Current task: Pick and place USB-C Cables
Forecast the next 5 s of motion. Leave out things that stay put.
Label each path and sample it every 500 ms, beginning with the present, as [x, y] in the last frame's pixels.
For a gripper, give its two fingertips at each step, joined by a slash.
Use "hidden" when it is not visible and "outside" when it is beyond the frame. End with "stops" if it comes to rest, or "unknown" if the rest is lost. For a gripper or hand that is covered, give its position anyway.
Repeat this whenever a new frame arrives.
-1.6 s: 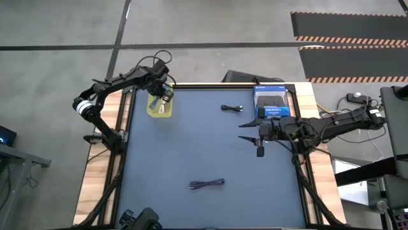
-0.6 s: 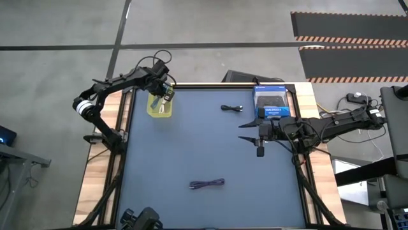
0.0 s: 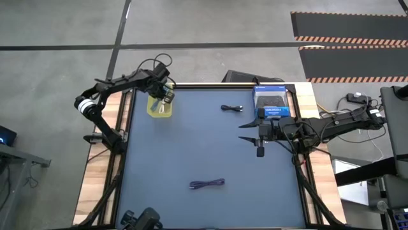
robot's left gripper: [161, 96]/[162, 96] [160, 100]/[161, 100] [161, 100]/[161, 100] [160, 99]/[162, 100] [160, 96]/[162, 98] [165, 93]/[168, 94] [189, 112]/[191, 115] [204, 144]/[204, 148] [201, 139]/[202, 144] [195, 134]/[195, 139] [193, 135]/[194, 139]
robot's right gripper: [239, 136]/[239, 128] [239, 136]/[239, 128] [239, 136]/[239, 128] [239, 136]/[239, 128] [239, 136]/[239, 128] [239, 138]/[239, 130] [240, 141]/[241, 134] [240, 141]/[241, 135] [233, 141]/[234, 134] [230, 126]/[232, 119] [230, 115]/[230, 109]

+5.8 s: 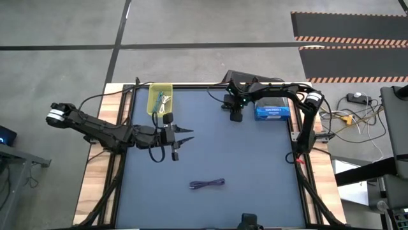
black coiled cable: [231, 108] [231, 108] [225, 108] [217, 118] [219, 130] [219, 134] [219, 134] [218, 134] [218, 134] [215, 131] [205, 121]
robot's left gripper: [193, 131]/[194, 136] [193, 131]/[194, 136] [193, 131]/[193, 136] [193, 130]/[194, 135] [200, 131]/[201, 136] [210, 132]/[211, 137] [214, 130]/[216, 134] [218, 130]/[219, 134] [218, 131]/[219, 132] [217, 129]/[217, 129] [208, 118]/[208, 118]
robot's right gripper: [231, 112]/[231, 107] [230, 109]/[230, 109] [226, 107]/[226, 107] [216, 117]/[216, 117] [218, 130]/[218, 130] [218, 134]/[218, 134] [218, 134]/[218, 134] [218, 134]/[218, 134] [218, 135]/[217, 132] [220, 137]/[218, 130] [230, 135]/[230, 129]

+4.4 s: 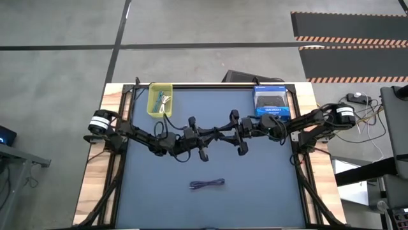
black coiled cable: [217, 134] [210, 125] [193, 110] hidden hidden hidden [158, 98] stops
robot's left gripper: [218, 130]/[218, 131] [211, 121]/[211, 122] [195, 109]/[196, 109] [182, 103]/[182, 104] [169, 96]/[169, 96] [157, 87]/[158, 87] [161, 93]/[161, 93] [162, 95]/[163, 95] stops
robot's right gripper: [219, 137]/[217, 130] [227, 135]/[227, 129] [236, 133]/[236, 129] stops

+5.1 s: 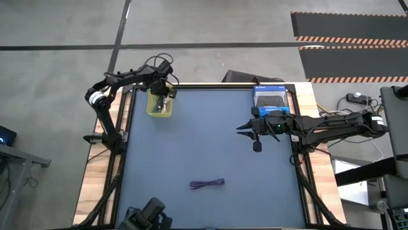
robot's left gripper: [162, 95]/[165, 96] [163, 91]/[166, 92] [180, 100]/[183, 102] [198, 127]/[199, 130] [208, 145]/[209, 149] [211, 157]/[212, 161] [209, 172]/[209, 176] [207, 181]/[207, 185] stops

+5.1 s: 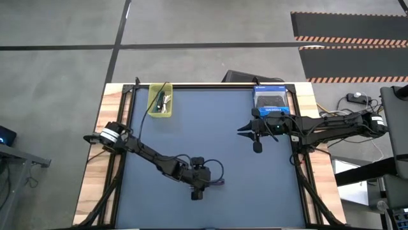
purple coiled cable: [207, 184] [207, 184] [207, 184] [207, 183] [207, 182] [206, 179] [205, 170] [203, 153] [192, 124] hidden hidden
robot's left gripper: [210, 178]/[209, 186] [209, 178]/[209, 186] [212, 179]/[212, 187] [211, 179]/[211, 186] [211, 182]/[211, 183] [210, 180]/[210, 182] [210, 172]/[210, 173] [207, 154]/[207, 155] [195, 122]/[196, 123] [179, 101]/[180, 101] [166, 88]/[167, 88]

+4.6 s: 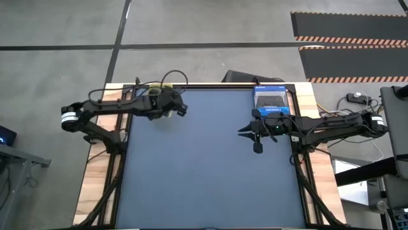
robot's left gripper: [174, 98]/[175, 98] [163, 87]/[164, 87] [155, 90]/[157, 91] [157, 91]/[158, 91] [160, 92]/[160, 93] [160, 92]/[161, 93] [163, 94]/[164, 95] stops

